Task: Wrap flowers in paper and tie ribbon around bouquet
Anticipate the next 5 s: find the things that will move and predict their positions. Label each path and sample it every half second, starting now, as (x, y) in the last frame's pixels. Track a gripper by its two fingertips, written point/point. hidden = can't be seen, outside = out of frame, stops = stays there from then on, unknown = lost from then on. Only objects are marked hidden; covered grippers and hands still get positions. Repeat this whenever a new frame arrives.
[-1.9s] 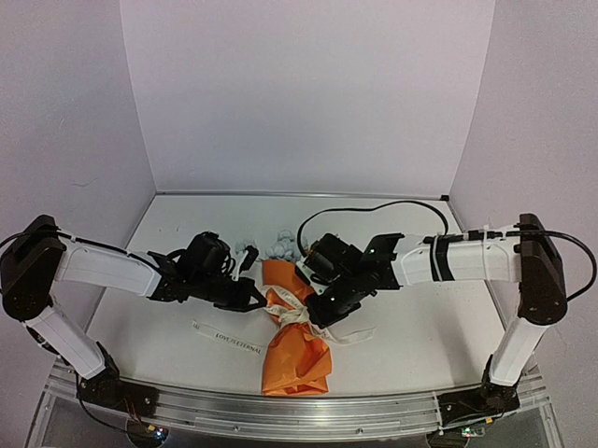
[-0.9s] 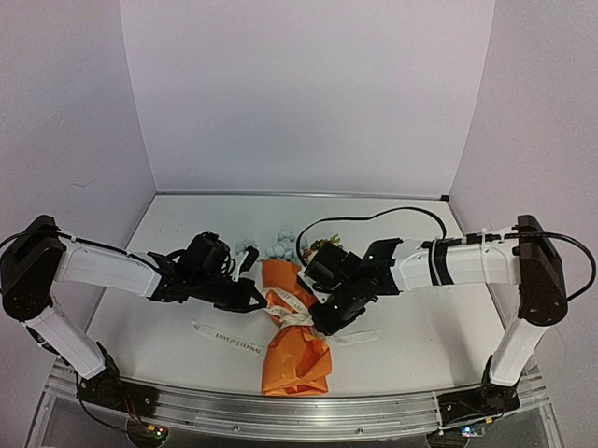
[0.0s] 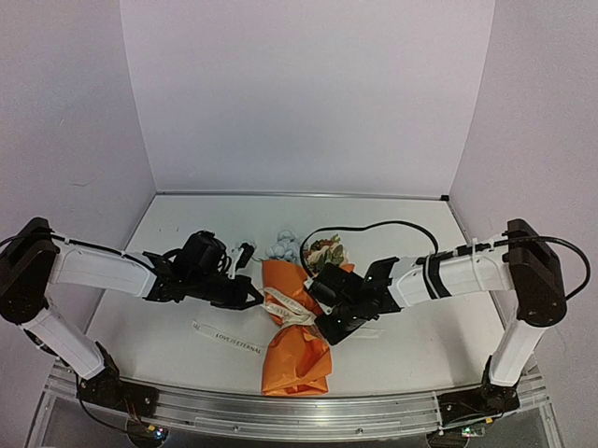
right gripper: (318, 328)/(315, 323) (330, 326)/(327, 319) (336, 331)/(333, 318) (328, 337)/(327, 320) (322, 337)/(323, 319) (321, 335)/(321, 321) (320, 332)/(320, 323) (323, 330)/(323, 325) (331, 330)/(331, 325) (340, 331)/(340, 327) (351, 334)/(350, 330)

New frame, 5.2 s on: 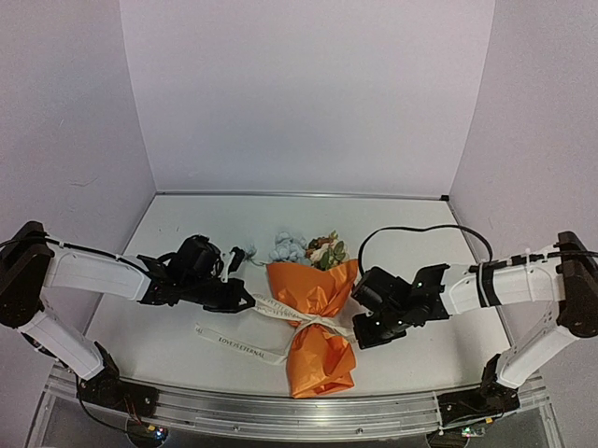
flower bouquet in orange paper: (313, 313) (308, 315) (306, 310) (294, 307) stops
cream printed ribbon: (291, 329) (285, 331) (277, 327) (263, 323) stops
left gripper: (255, 304)/(255, 301) (246, 309)/(246, 305) (229, 306)/(229, 302) (221, 304)/(221, 301) (228, 297)/(228, 292) (230, 296)/(230, 291) (229, 296)/(229, 291) (223, 299)/(223, 296) stops
right gripper: (355, 335)/(354, 330) (343, 337)/(341, 332) (350, 331)/(349, 327) (342, 337)/(341, 324) (321, 336)/(320, 324) (309, 329)/(308, 320) (310, 329)/(309, 325) (318, 326)/(317, 322) stops

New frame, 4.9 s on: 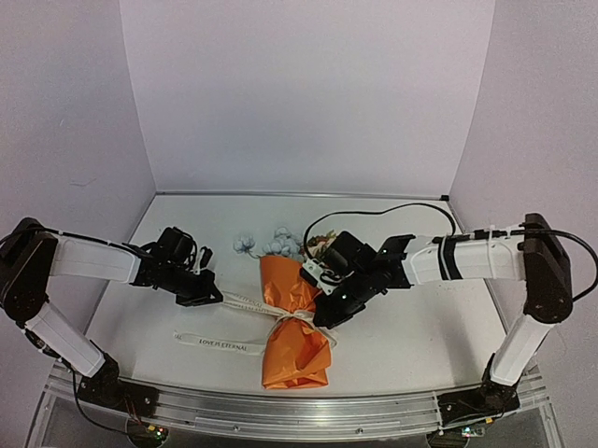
right gripper: (316, 325)/(314, 321) (326, 329)/(323, 321) (336, 334)/(332, 321) (345, 338)/(340, 321) (345, 341)/(341, 323) (339, 342)/(336, 324) (331, 341)/(328, 323) (330, 340)/(327, 324) (330, 330)/(327, 322) (328, 317)/(327, 312) (329, 317)/(329, 312)

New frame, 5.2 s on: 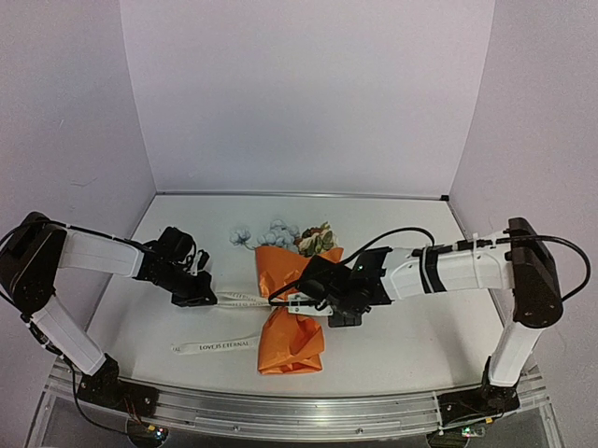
flower bouquet in orange paper: (292, 296) (291, 311) stops
cream printed ribbon: (252, 316) (256, 325) (258, 328) stops
left gripper: (217, 302)/(217, 300) (229, 296)/(230, 291) (239, 296)/(240, 291) (248, 298)/(250, 292) (257, 300)/(259, 294) (257, 299)/(259, 294) (254, 296)/(256, 291) (236, 309)/(238, 302) (233, 317)/(233, 310) stops
right gripper: (330, 319)/(330, 314) (321, 325)/(319, 319) (321, 323)/(319, 316) (326, 318)/(324, 311) (330, 314)/(328, 306) (329, 330)/(324, 319) (315, 334)/(310, 323) (308, 332)/(303, 325) stops

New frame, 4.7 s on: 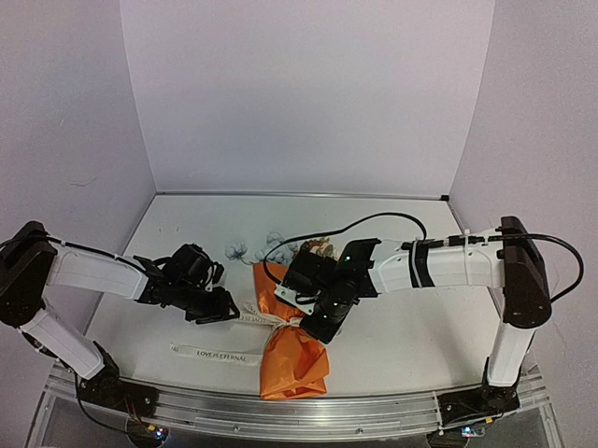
cream printed ribbon: (261, 330) (261, 330) (260, 328) (264, 327) (271, 327) (278, 327) (280, 327) (282, 327) stops
left gripper: (238, 317)/(238, 311) (234, 318)/(234, 315) (230, 312)/(230, 308) (227, 309)/(227, 305) (225, 309)/(225, 305) (222, 309)/(222, 305) (221, 311)/(221, 307) (221, 310)/(221, 306) (221, 299)/(221, 295) (221, 276)/(222, 271) (223, 241)/(223, 236)
right gripper: (306, 331)/(301, 326) (306, 331)/(301, 326) (312, 334)/(308, 329) (322, 338)/(319, 333) (336, 343)/(333, 338) (347, 347)/(345, 343) (350, 347)/(348, 342) (353, 347)/(350, 341) (356, 350)/(350, 339) (366, 342)/(357, 326) (380, 324)/(371, 304)

